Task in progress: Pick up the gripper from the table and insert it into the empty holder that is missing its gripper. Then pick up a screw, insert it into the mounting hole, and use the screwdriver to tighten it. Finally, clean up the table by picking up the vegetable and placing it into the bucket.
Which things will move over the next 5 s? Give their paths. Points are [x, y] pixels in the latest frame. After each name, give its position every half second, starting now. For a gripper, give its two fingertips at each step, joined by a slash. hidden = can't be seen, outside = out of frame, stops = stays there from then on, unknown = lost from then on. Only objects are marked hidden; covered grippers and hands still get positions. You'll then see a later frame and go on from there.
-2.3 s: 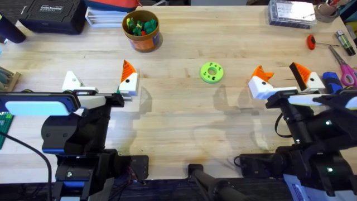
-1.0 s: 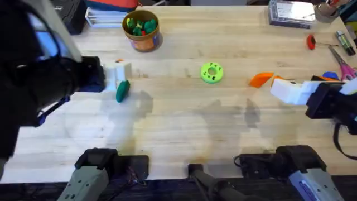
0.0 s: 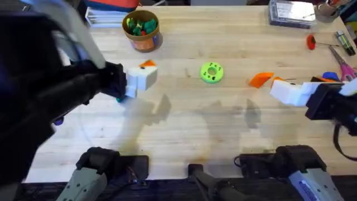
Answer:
left gripper: [85, 56]/[151, 60] [88, 32]/[159, 51] [95, 55]/[161, 74] [118, 64]/[171, 84] [129, 69]/[177, 90] [133, 71]/[179, 93] [139, 73]/[183, 100] [147, 77]/[187, 110] stops
right gripper: [275, 78]/[312, 78] [269, 99]/[305, 99] [269, 99]/[305, 99] [269, 99]/[305, 99] [269, 99]/[305, 99] [269, 99]/[305, 99] [269, 99]/[305, 99] [270, 95]/[306, 95] [269, 80]/[304, 77] [254, 85]/[273, 74] [253, 88]/[267, 74]

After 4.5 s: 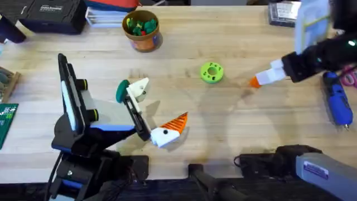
orange gripper finger: [261, 79] hidden [261, 79] [261, 80] [263, 77] [262, 71] [258, 64] [234, 66] [199, 75] [181, 85] [173, 86]
right gripper: [254, 85]/[273, 74] [253, 88]/[267, 74] [256, 88]/[260, 75] [260, 85]/[258, 77] [262, 80]/[259, 75] [260, 74]/[258, 70] [257, 67]/[256, 63] [236, 70]/[235, 64] [207, 79]/[205, 72] [189, 89]/[186, 83] [181, 90]/[178, 83]

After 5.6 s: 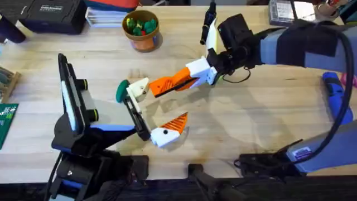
orange gripper finger: [163, 86] [159, 85] [158, 87] [157, 86] [156, 85] [152, 83] [148, 81] [146, 79] [144, 78] [144, 78] [145, 81]
left gripper: [148, 78]/[187, 112] [146, 77]/[186, 109] [148, 78]/[187, 111] [147, 77]/[187, 110] [146, 77]/[186, 108] [142, 75]/[184, 104] [139, 74]/[181, 100] [136, 73]/[180, 98] [134, 71]/[179, 96] [135, 71]/[180, 98] [139, 72]/[183, 102]
right gripper: [172, 90]/[169, 83] [168, 88]/[165, 82] [167, 90]/[164, 84] [166, 90]/[162, 83] [164, 90]/[161, 83] [159, 87]/[156, 80] [155, 84]/[151, 78] [153, 83]/[149, 76] [151, 81]/[146, 74] [151, 81]/[145, 75] [151, 83]/[145, 77]

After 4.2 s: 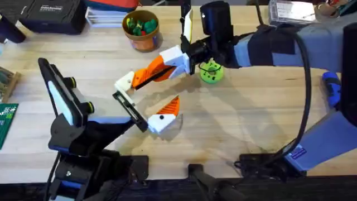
orange gripper finger: [143, 77] [144, 79] [145, 81] [145, 83] [140, 81] [136, 79] [132, 79] [135, 79] [138, 79] [144, 82] [153, 88]
left gripper: [133, 71]/[178, 95] [137, 72]/[181, 99] [140, 73]/[184, 104] [142, 73]/[185, 106] [135, 72]/[180, 98] [131, 71]/[176, 92] [128, 70]/[174, 89] [130, 70]/[176, 91] [134, 70]/[179, 95] [142, 73]/[182, 101] [167, 84]/[188, 114]
right gripper: [151, 80]/[146, 74] [151, 82]/[145, 76] [151, 84]/[145, 78] [150, 85]/[143, 79] [144, 83]/[137, 78] [139, 82]/[132, 76] [136, 81]/[129, 76] [138, 80]/[131, 74] [141, 79]/[134, 73] [144, 77]/[136, 71] [148, 71]/[138, 63]

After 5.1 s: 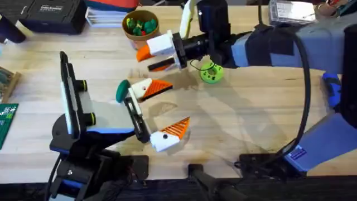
right gripper: [149, 69]/[138, 61] [181, 64]/[178, 56] [214, 59]/[218, 51] [205, 77]/[210, 69] [210, 83]/[211, 74] [212, 81]/[212, 75] [213, 80]/[213, 76] [215, 81]/[214, 78] [223, 69]/[222, 66] [209, 62]/[208, 60] [179, 78]/[178, 75]

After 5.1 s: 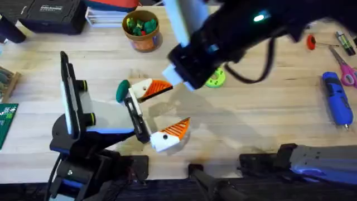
orange gripper finger: [155, 89] [155, 89] [155, 89] [155, 89] [155, 89] [155, 89] [155, 89] [155, 89] [155, 90] [160, 98] [164, 104]
small black screw: hidden hidden hidden hidden hidden hidden hidden hidden [144, 89] [148, 98] [151, 104]
left gripper: [173, 86]/[190, 117] [173, 86]/[190, 117] [173, 86]/[190, 117] [173, 86]/[190, 117] [173, 86]/[190, 117] [173, 87]/[190, 117] [173, 87]/[190, 117] [173, 87]/[190, 117] [173, 87]/[189, 116] [178, 95]/[184, 107] [181, 100]/[181, 102]
right gripper: [172, 82]/[171, 79] [158, 87]/[157, 84] [146, 91]/[145, 89] [146, 90]/[144, 88] [144, 90]/[143, 88] [144, 91]/[143, 87] [136, 104]/[138, 84] [185, 109]/[197, 83] [225, 128]/[238, 94] [225, 145]/[232, 106] [227, 114]/[243, 89]

